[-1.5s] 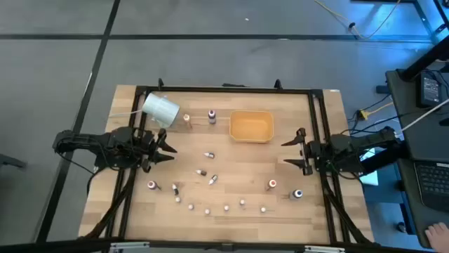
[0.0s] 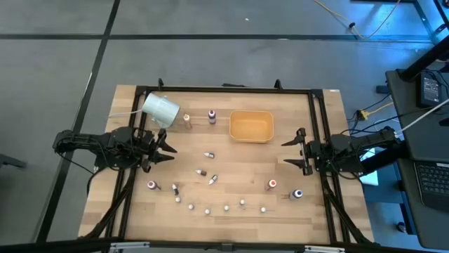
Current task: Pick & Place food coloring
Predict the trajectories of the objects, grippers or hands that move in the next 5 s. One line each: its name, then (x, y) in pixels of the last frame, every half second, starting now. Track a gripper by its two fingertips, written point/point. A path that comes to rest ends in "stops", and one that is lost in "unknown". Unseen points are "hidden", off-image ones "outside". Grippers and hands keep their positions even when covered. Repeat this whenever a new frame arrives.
robot's left gripper: (177, 153)/(175, 159) (177, 153)/(175, 159) (177, 153)/(175, 159) (177, 153)/(175, 159) (177, 153)/(175, 159) (179, 144)/(178, 149) (170, 115)/(171, 119) (169, 113)/(169, 117) (199, 112)/(201, 117) (217, 101)/(220, 106) (217, 101)/(222, 111)
robot's right gripper: (284, 160)/(282, 145) (284, 160)/(282, 145) (285, 161)/(282, 147) (286, 148)/(283, 137) (286, 137)/(286, 129) (286, 136)/(287, 126) (291, 121)/(295, 116) stops

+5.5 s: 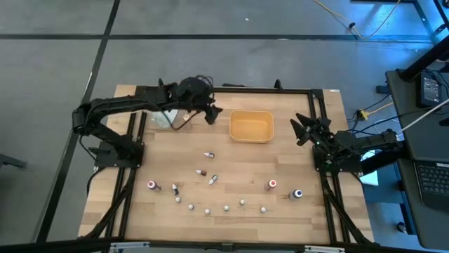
robot's left gripper: (216, 102)/(223, 110) (210, 103)/(218, 110) (208, 109)/(217, 115) (207, 111)/(215, 117) (208, 112)/(214, 116) (214, 104)/(218, 107) (235, 109)/(238, 113) (236, 114)/(238, 118) (235, 115)/(238, 120) (236, 113)/(240, 117) (237, 113)/(241, 117)

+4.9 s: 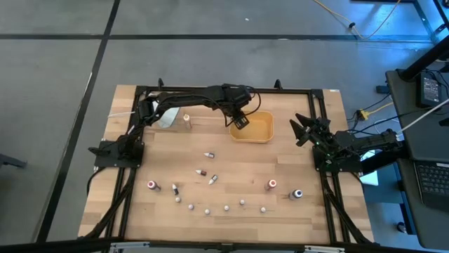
purple food coloring bottle: hidden hidden hidden hidden (244, 120) (251, 126) stops
robot's left gripper: (237, 113)/(241, 117) (236, 113)/(239, 118) (236, 113)/(239, 118) (235, 114)/(238, 118) (235, 113)/(239, 119) (236, 111)/(240, 117) (239, 117)/(243, 122) (240, 117)/(244, 123) (243, 112)/(247, 122) (244, 113)/(247, 123) (259, 118)/(257, 130)

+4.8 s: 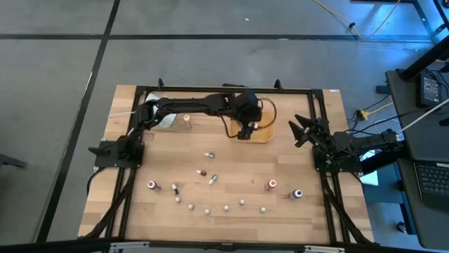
purple food coloring bottle: (253, 126) hidden hidden (248, 129) (248, 129) (258, 116) (264, 131) (266, 140) (265, 145) stops
robot's left gripper: (258, 118)/(257, 129) (256, 119)/(254, 130) (253, 120)/(251, 131) (250, 123)/(249, 132) (250, 124)/(249, 129) (259, 115)/(260, 121) (265, 133)/(264, 139) (267, 141)/(266, 146) (267, 144)/(265, 148) stops
robot's right gripper: (289, 121)/(295, 115) (289, 121)/(295, 115) (289, 122)/(295, 116) (289, 122)/(295, 116) (289, 122)/(295, 116) (289, 124)/(292, 117) (295, 132)/(295, 118) (286, 140)/(284, 124) (270, 155)/(267, 140) (269, 151)/(268, 144) (269, 150)/(268, 144)

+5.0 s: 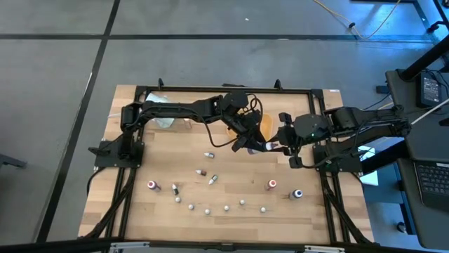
purple food coloring bottle: (266, 146) hidden hidden hidden hidden hidden hidden hidden hidden (260, 124) (260, 124)
robot's left gripper: (267, 145)/(264, 150) (258, 127)/(256, 134) (245, 115)/(247, 123) (240, 117)/(243, 126) (225, 116)/(229, 125) (219, 109)/(224, 117) (217, 109)/(221, 117) (217, 109)/(221, 117) (214, 112)/(218, 120) (215, 111)/(217, 121) (202, 111)/(206, 120)
robot's right gripper: (269, 150)/(268, 144) (271, 149)/(270, 143) (265, 134)/(266, 129) (264, 127)/(265, 122) (261, 123)/(263, 119) (262, 122)/(264, 118) (261, 124)/(263, 119) (260, 125)/(263, 119) (258, 116)/(262, 109) (262, 110)/(266, 103) (262, 117)/(266, 110)

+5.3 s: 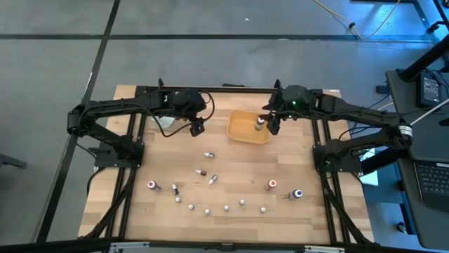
robot's left gripper: (202, 110)/(206, 120) (199, 113)/(204, 127) (189, 110)/(199, 120) (186, 111)/(198, 119) (184, 116)/(195, 123) (186, 118)/(194, 123) (186, 120)/(193, 125) (187, 121)/(192, 124) (207, 107)/(211, 111) (232, 108)/(235, 113) (235, 113)/(238, 118)

